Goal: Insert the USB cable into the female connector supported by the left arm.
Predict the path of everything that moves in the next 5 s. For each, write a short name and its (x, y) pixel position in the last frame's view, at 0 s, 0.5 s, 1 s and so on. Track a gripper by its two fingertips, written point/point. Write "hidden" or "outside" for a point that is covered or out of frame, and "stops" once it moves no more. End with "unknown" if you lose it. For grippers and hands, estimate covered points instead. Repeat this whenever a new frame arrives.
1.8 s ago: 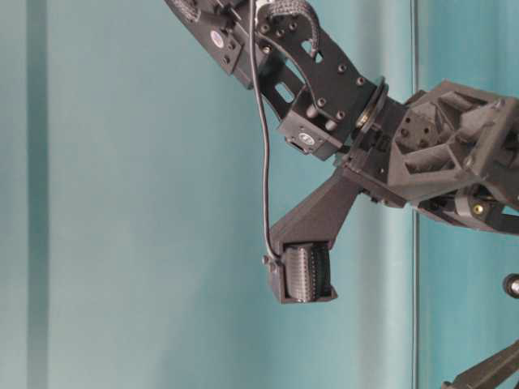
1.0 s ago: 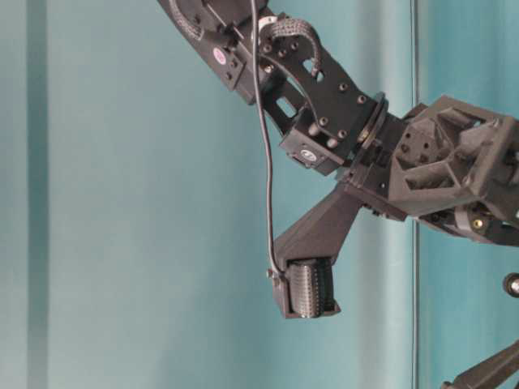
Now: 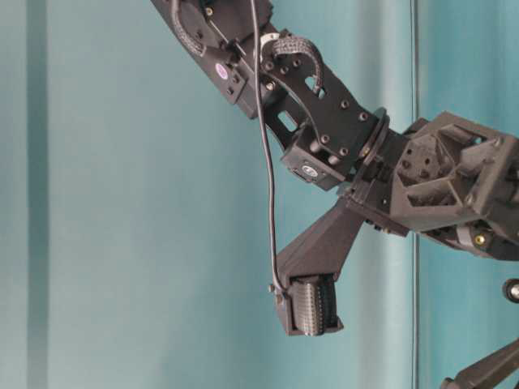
black ring with silver centre: (512, 291) (512, 290) (512, 288) (513, 286) (513, 279) stops
right gripper: outside outside outside outside outside outside (394, 73)/(405, 63) (264, 86)/(274, 82) outside outside outside

